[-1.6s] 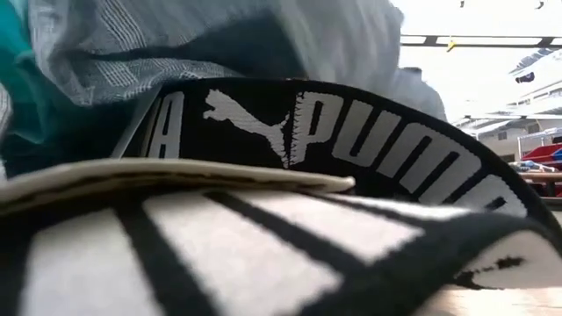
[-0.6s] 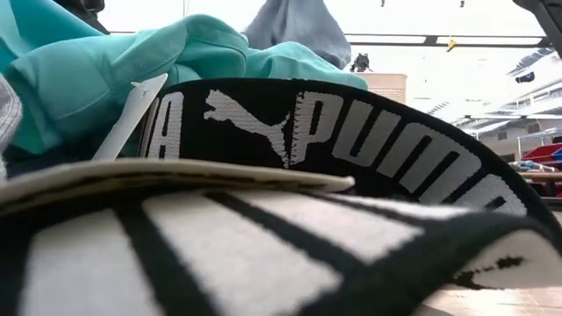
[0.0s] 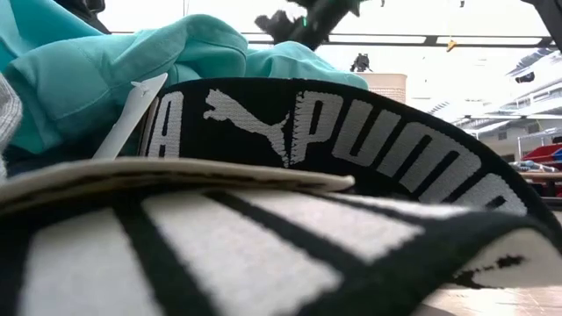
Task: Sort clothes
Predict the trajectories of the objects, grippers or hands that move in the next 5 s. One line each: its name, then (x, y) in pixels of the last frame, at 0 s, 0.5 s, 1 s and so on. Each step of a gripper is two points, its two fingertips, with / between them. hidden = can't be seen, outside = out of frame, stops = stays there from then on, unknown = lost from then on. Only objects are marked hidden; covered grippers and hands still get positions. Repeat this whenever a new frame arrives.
teal garment: (154, 83) (154, 83) (154, 83) (154, 83) (155, 84) (166, 79) (202, 53) (269, 35) (243, 28) (275, 39) (297, 61)
left gripper: (112, 34)/(105, 7) (122, 34)/(118, 11) (132, 34)/(130, 16) (144, 48)/(148, 31) (153, 82)/(171, 66) (149, 110)/(171, 97) outside outside outside outside (240, 7)/(283, 3)
right gripper: (274, 79)/(286, 83) outside outside outside outside outside (494, 65)/(488, 7) (462, 46)/(462, 1) (446, 48)/(441, 0) (421, 60)/(407, 11) (419, 61)/(405, 15)

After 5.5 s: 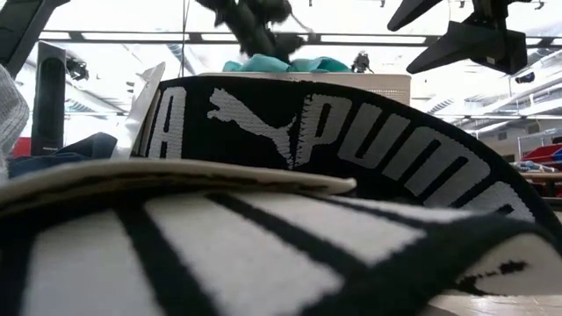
navy Puma boxer briefs: (279, 201) (279, 201) (279, 201) (279, 201) (279, 201) (279, 201) (279, 201) (279, 201) (271, 198) (261, 145) (264, 135)
black sock with white tag: hidden hidden hidden hidden hidden hidden hidden hidden (259, 68) (275, 28) (282, 18)
left gripper: (256, 72)/(285, 68) (252, 85)/(275, 82) (248, 98)/(265, 95) (252, 89)/(263, 85) (266, 49)/(271, 39) (227, 49)/(229, 35) (188, 50)/(188, 32) (149, 50)/(146, 28) (130, 46)/(124, 31) (123, 68)/(115, 48) (123, 74)/(115, 53)
right gripper: (407, 71)/(387, 28) (404, 73)/(383, 31) (400, 74)/(379, 33) (391, 74)/(369, 34) (371, 69)/(351, 32) (360, 94)/(342, 67) (349, 120)/(334, 102) (338, 145)/(325, 136) (310, 89)/(302, 83) outside (294, 7)/(285, 4)

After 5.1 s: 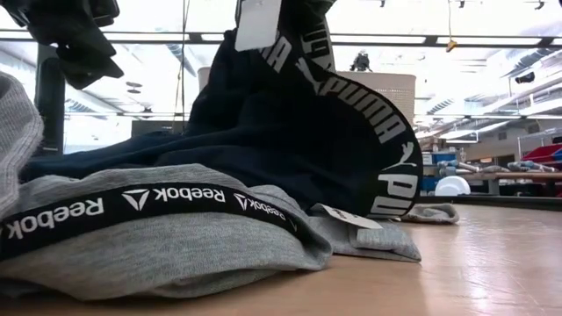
navy Puma boxer briefs: (265, 136) (264, 136) (259, 146) (253, 159) (247, 171) stops
black sock with white tag: (283, 18) (277, 18) (277, 34) (278, 55) (279, 77) (299, 116) (319, 143) (318, 102) (317, 62) hidden hidden
left gripper: (124, 74)/(116, 53) (125, 74)/(117, 53) (124, 74)/(117, 53) (123, 74)/(116, 52) (122, 74)/(115, 52) (120, 73)/(113, 50) (118, 73)/(111, 49) (118, 73)/(111, 49) (118, 73)/(111, 49) (122, 71)/(116, 47) (129, 68)/(125, 44)
right gripper: (294, 7)/(285, 4) (294, 4)/(285, 1) (297, 9)/(287, 2) (300, 16)/(290, 5) (303, 22)/(292, 8) (316, 78)/(304, 68) (328, 132)/(315, 127) outside outside outside (316, 67)/(306, 66)

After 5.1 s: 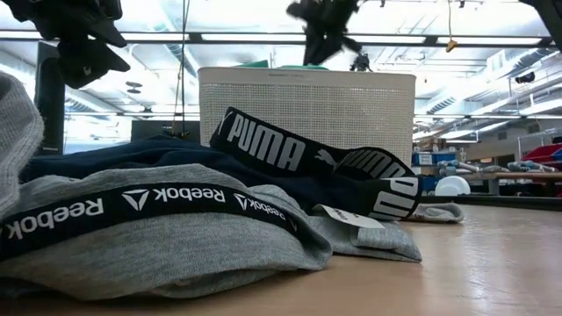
navy Puma boxer briefs: (246, 170) (246, 170) (246, 170) (246, 170) (232, 142) (210, 95) (197, 59) (227, 67) (256, 74) (279, 81) hidden
black striped sock: hidden hidden hidden hidden hidden hidden (293, 92) (305, 124) (317, 156) (327, 182) (327, 182)
left gripper: (130, 68)/(126, 44) (133, 69)/(131, 47) (133, 69)/(132, 47) (118, 73)/(113, 49) (110, 74)/(104, 50) (107, 73)/(101, 51) (106, 73)/(100, 52) (112, 76)/(108, 55) (119, 79)/(116, 58) (124, 81)/(123, 60) (125, 80)/(126, 59)
right gripper: (316, 67)/(306, 66) (334, 56)/(321, 47) (342, 7)/(329, 0) (284, 90)/(259, 73) outside outside outside outside outside (289, 71)/(270, 68) (292, 95)/(278, 91)

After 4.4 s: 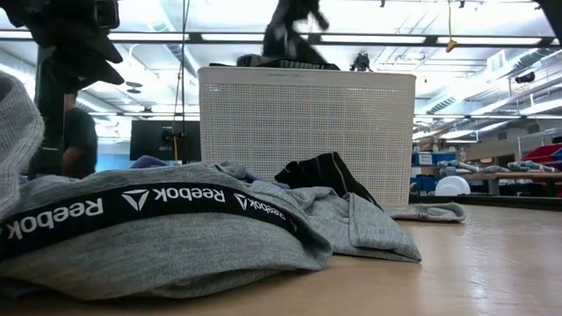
black striped sock: (327, 182) (327, 182) (327, 182) (327, 182) (327, 182) (327, 182) (327, 108) (327, 34) hidden hidden hidden
left gripper: (124, 82)/(122, 61) (125, 81)/(125, 59) (126, 80)/(127, 58) (126, 80)/(126, 59) (123, 78)/(121, 56) (119, 79)/(115, 53) (121, 77)/(117, 52) (122, 75)/(119, 50) (127, 81)/(127, 56) (136, 92)/(138, 65) (135, 116)/(137, 87)
right gripper: (288, 67)/(269, 63) (291, 91)/(276, 87) (290, 95)/(278, 90) (336, 22)/(332, 0) (370, 25)/(338, 0) (342, 125)/(308, 121) outside outside outside outside outside

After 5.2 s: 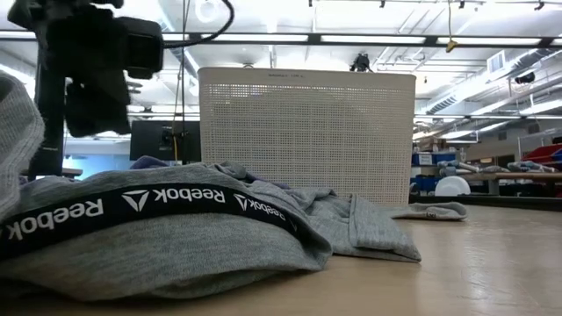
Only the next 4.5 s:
blue sock: (200, 176) (200, 176) (252, 112) (254, 77) (256, 42) hidden hidden hidden hidden hidden
light grey sock: (425, 212) (425, 212) (425, 212) (424, 211) (423, 211) (408, 136) (392, 61) (346, 27) hidden hidden
left gripper: (128, 133)/(130, 104) (140, 176)/(156, 171) (209, 88)/(225, 75) (223, 57)/(236, 47) (237, 26)/(247, 19) outside outside (152, 22)/(160, 1) (113, 33)/(120, 11) (53, 54)/(59, 30)
right gripper: outside (449, 20)/(457, 0) (493, 143)/(490, 125) (453, 178)/(447, 166) (413, 212)/(405, 208) outside outside outside (346, 38)/(339, 32) outside

